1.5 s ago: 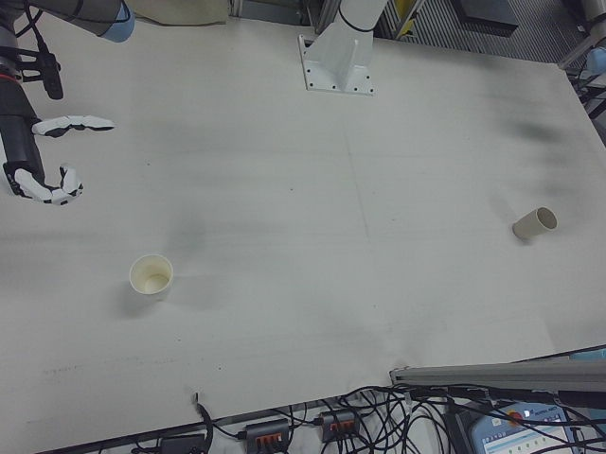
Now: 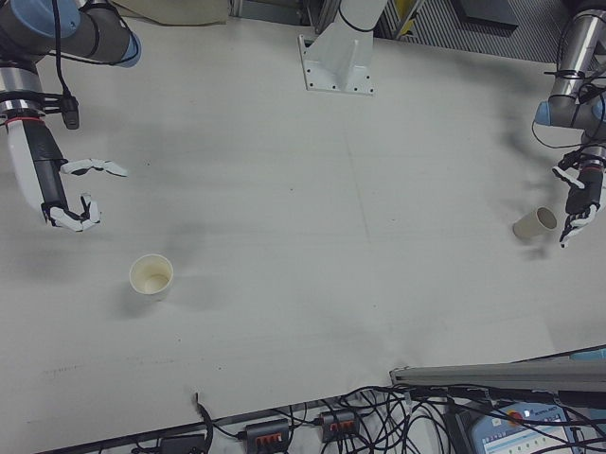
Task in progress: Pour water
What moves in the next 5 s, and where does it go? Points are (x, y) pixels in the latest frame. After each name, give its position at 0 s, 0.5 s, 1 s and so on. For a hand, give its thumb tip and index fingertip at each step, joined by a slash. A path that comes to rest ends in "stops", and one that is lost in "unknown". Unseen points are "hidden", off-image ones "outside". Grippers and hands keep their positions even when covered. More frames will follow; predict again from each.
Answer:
left robot hand: (127, 174)/(84, 195) (129, 173)/(86, 195) (130, 172)/(87, 195) (131, 169)/(86, 193) (127, 168)/(83, 192) (122, 167)/(77, 191) (117, 167)/(72, 190) (95, 190)/(54, 211) (70, 215)/(34, 234) (67, 231)/(36, 254) (107, 224)/(83, 267)
right robot hand: (553, 168)/(571, 223) (548, 178)/(568, 231) (542, 187)/(566, 239) (532, 190)/(552, 242) (527, 191)/(544, 240) (525, 192)/(539, 235) (522, 192)/(534, 230) (524, 197)/(535, 229) (527, 202)/(537, 228) stops

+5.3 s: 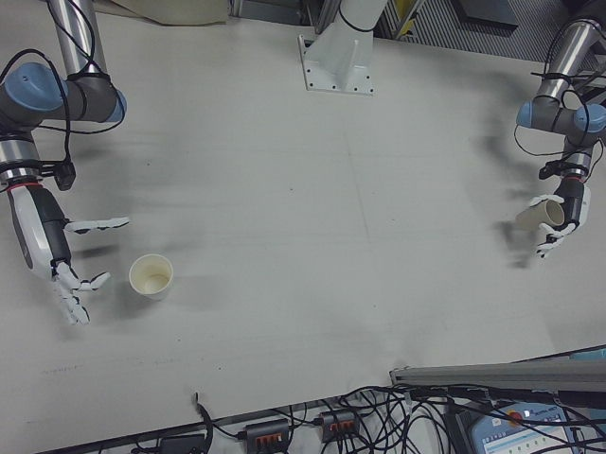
white ribbed paper cup: (151, 277) (151, 277) (151, 277) (151, 277) (164, 271) (176, 264) (189, 258) (179, 235) (222, 197) (321, 150) (408, 155)
beige paper cup: (540, 215) (540, 215) (540, 215) (541, 215) (543, 212) (546, 209) (548, 206) (545, 199) (499, 189) (419, 179) hidden
left robot hand: (129, 220)/(109, 274) (138, 230)/(119, 283) (147, 239)/(128, 291) (157, 248)/(138, 299) (163, 247)/(155, 294) (170, 245)/(172, 288) (176, 243)/(189, 282) (161, 219)/(177, 260) (201, 181)/(224, 226) (298, 138)/(329, 184) (394, 142)/(422, 181)
right robot hand: (530, 203)/(541, 225) (531, 203)/(541, 225) (531, 203)/(541, 224) (531, 203)/(542, 224) (533, 201)/(544, 221) (535, 198)/(546, 218) (537, 195)/(549, 215) (534, 186)/(546, 207) (488, 175)/(495, 197) (406, 162)/(406, 186) (397, 168)/(392, 194)

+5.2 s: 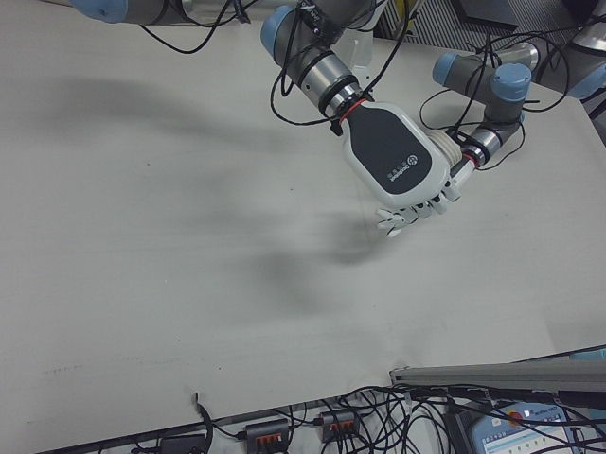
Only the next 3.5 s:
white ribbed paper cup: (435, 157) (387, 170) (224, 183) (24, 200) (9, 234) (2, 251) (13, 263) (26, 277)
beige paper cup: hidden (447, 194) (511, 199) (599, 204) (601, 198) (602, 196) (580, 198) (553, 201)
left robot hand: (424, 144)/(451, 180) (373, 159)/(398, 191) (231, 187)/(227, 207) (59, 221)/(22, 228) (31, 247)/(7, 256) (24, 257)/(8, 273) (42, 249)/(13, 288) (60, 238)/(12, 305)
right robot hand: (394, 170)/(388, 197) (424, 174)/(425, 200) (504, 182)/(510, 206) (597, 190)/(604, 212) outside (596, 184)/(604, 203) (571, 186)/(581, 204) (538, 188)/(548, 205)

